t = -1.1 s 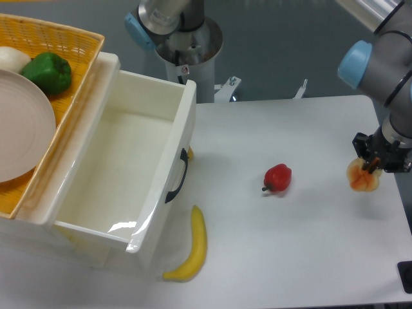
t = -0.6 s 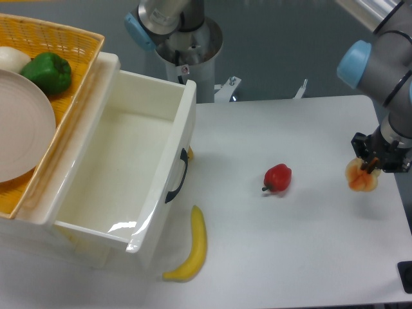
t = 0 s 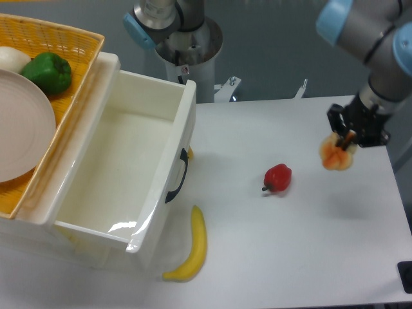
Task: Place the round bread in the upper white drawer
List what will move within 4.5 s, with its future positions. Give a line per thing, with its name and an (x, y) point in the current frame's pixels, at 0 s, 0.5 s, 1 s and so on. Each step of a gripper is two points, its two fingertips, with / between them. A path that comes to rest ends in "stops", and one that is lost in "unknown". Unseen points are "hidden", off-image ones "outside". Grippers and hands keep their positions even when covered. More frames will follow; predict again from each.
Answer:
round bread: (337, 153) (288, 137) (234, 124) (180, 115) (150, 141) (157, 158) (146, 157) (136, 157) stops
gripper: (340, 145)/(340, 145) (293, 128)/(293, 128) (241, 112)/(241, 112) (177, 102)/(177, 102) (149, 132)/(148, 131) (149, 144)/(113, 122) (160, 143)/(123, 123) (244, 143)/(204, 131) (304, 152)/(266, 137) (338, 179)/(305, 160)

